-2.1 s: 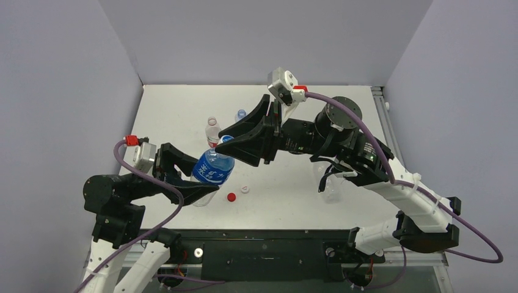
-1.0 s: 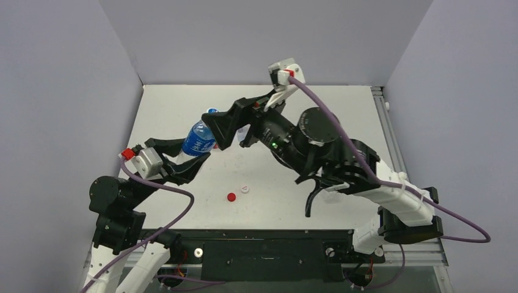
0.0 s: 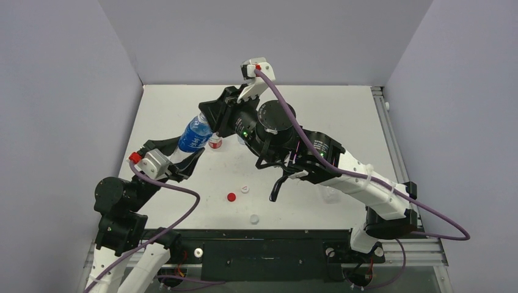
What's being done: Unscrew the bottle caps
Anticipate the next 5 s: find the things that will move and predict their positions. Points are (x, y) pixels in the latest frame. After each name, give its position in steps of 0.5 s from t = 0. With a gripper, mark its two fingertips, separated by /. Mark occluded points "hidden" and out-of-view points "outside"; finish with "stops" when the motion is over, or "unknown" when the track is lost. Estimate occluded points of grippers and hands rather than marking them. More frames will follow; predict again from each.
blue-labelled water bottle: (192, 139) (197, 144) (200, 143) (201, 144) (201, 145) (229, 138) (268, 130) hidden hidden (269, 127) (269, 127)
white and blue bottle cap: (254, 219) (223, 219) stops
robot's left gripper: (193, 136)/(203, 146) (199, 141)/(208, 150) (203, 142)/(211, 152) (204, 143)/(212, 152) (204, 144)/(212, 153) (200, 143)/(219, 164) (197, 149)/(217, 167) stops
robot's right gripper: (200, 105)/(202, 105) (202, 119)/(213, 115) (203, 118)/(215, 114) (202, 120)/(224, 114) (203, 119)/(209, 118) (231, 115)/(238, 113) (266, 108)/(272, 106) (270, 106)/(276, 106) (268, 107)/(274, 107) (262, 110)/(281, 110) (270, 103)/(292, 104)

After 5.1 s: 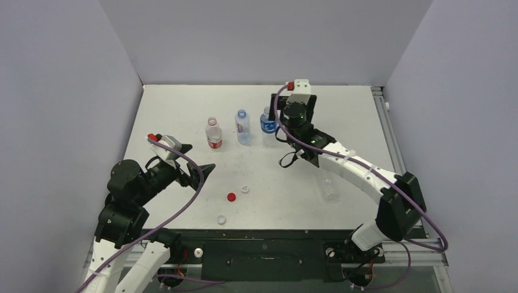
clear unlabelled bottle with blue-topped cap: (326, 177) (326, 177) (324, 176) (320, 169) (283, 139) (234, 142) (210, 149) (207, 151) (203, 152) stops
robot's left gripper: (194, 146)/(215, 164) (194, 140)/(215, 159) (195, 143)/(215, 161) (198, 147)/(217, 166) (213, 152)/(225, 173) (220, 155)/(226, 179) (219, 165)/(221, 179) (215, 158)/(219, 170) (210, 152)/(216, 163) (210, 152)/(216, 164) (209, 143)/(223, 170)
robot's right gripper: (276, 103)/(297, 105) (313, 139)/(334, 144) (307, 166)/(326, 170) (312, 164)/(318, 166) (272, 123)/(281, 123) (212, 131)/(222, 128) (194, 139)/(205, 134) (192, 128)/(218, 117) (195, 113)/(215, 106) (195, 121)/(207, 117) (194, 129)/(201, 126)

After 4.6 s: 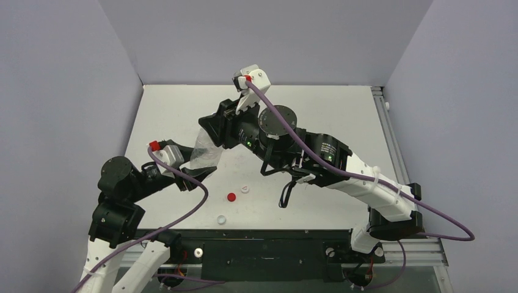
clear unlabelled bottle with blue-topped cap: (205, 151) (201, 154) (194, 152) (195, 151) (197, 151) (199, 151) (202, 152) (199, 151) (197, 149) (194, 147) (202, 159)
robot's left gripper: (210, 153)/(216, 165) (211, 142)/(222, 165) (209, 146)/(216, 157) (209, 146)/(216, 157) (210, 147)/(217, 158) (211, 148)/(218, 160) (215, 152)/(220, 163) (222, 171)/(222, 186) (210, 146)/(217, 157) (205, 144)/(213, 154) (217, 157)/(221, 169)
robot's right gripper: (202, 120)/(207, 118) (194, 129)/(201, 125) (190, 127)/(210, 120) (193, 126)/(204, 122) (196, 120)/(203, 117) (190, 121)/(200, 117) (190, 121)/(196, 118) (187, 152)/(191, 139) (193, 117)/(219, 106) (189, 120)/(200, 116) (193, 131)/(199, 126)

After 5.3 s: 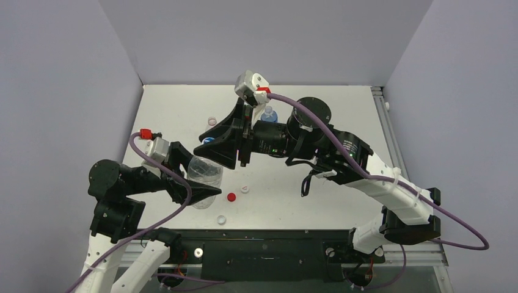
clear unlabelled bottle with blue-topped cap: (204, 175) (195, 156) (188, 151) (198, 163) (200, 165) (197, 157) (197, 157) (207, 179) (201, 168) (196, 157) (198, 162)
robot's left gripper: (222, 175)/(222, 188) (212, 150)/(218, 162) (203, 142)/(211, 153) (211, 154)/(217, 166) (218, 167)/(221, 180) (208, 154)/(215, 165) (207, 153)/(214, 163) (223, 181)/(223, 193) (215, 160)/(220, 172) (203, 149)/(212, 159) (211, 158)/(217, 169)
robot's right gripper: (194, 151)/(196, 144) (199, 123)/(225, 107) (187, 128)/(196, 124) (192, 137)/(199, 132) (194, 151)/(210, 130) (186, 126)/(210, 116) (191, 130)/(198, 127) (195, 156)/(198, 150) (197, 132)/(220, 116) (190, 132)/(198, 129) (194, 138)/(200, 133)

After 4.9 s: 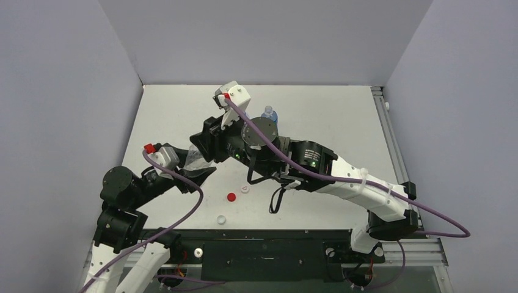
clear unlabelled bottle with blue-topped cap: (197, 159) (206, 180) (202, 164) (196, 158) (207, 172) (207, 170) (189, 152) (188, 151) (192, 151) (202, 178) (199, 157)
robot's left gripper: (209, 155)/(216, 166) (223, 180)/(223, 193) (215, 160)/(220, 172) (207, 153)/(214, 164) (221, 171)/(223, 184) (222, 169)/(224, 182) (199, 143)/(208, 153) (198, 144)/(207, 154) (201, 147)/(210, 157) (218, 177)/(220, 190) (208, 149)/(216, 157)
robot's right gripper: (193, 136)/(200, 132) (199, 162)/(202, 152) (198, 125)/(222, 112) (193, 132)/(199, 129) (197, 149)/(202, 143) (208, 142)/(226, 123) (189, 131)/(206, 124) (188, 130)/(202, 125) (191, 127)/(198, 124) (199, 160)/(202, 151) (201, 124)/(227, 113)

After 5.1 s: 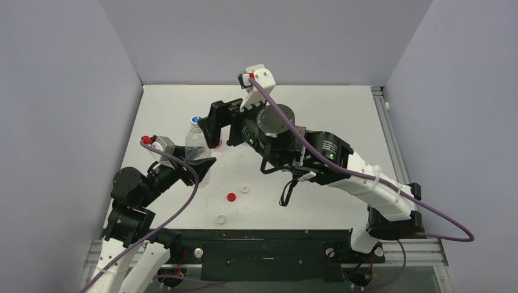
clear unlabelled bottle with blue-topped cap: (197, 151) (203, 154) (208, 162) (209, 175) (206, 173) (199, 155) (202, 163) (208, 178) (203, 157) (201, 156) (209, 171)
robot's left gripper: (207, 149)/(215, 157) (210, 151)/(217, 160) (216, 156)/(222, 165) (225, 184)/(224, 197) (221, 164)/(225, 176) (210, 149)/(217, 159) (217, 158)/(222, 169) (225, 182)/(225, 194) (213, 150)/(219, 160) (208, 148)/(215, 157) (225, 181)/(225, 193)
robot's right gripper: (199, 121)/(227, 112) (193, 128)/(216, 121) (196, 129)/(203, 127) (194, 161)/(196, 154) (193, 143)/(216, 127) (190, 131)/(206, 125) (197, 138)/(203, 134) (197, 169)/(205, 147) (194, 121)/(220, 112) (195, 129)/(202, 126) (201, 160)/(203, 154)

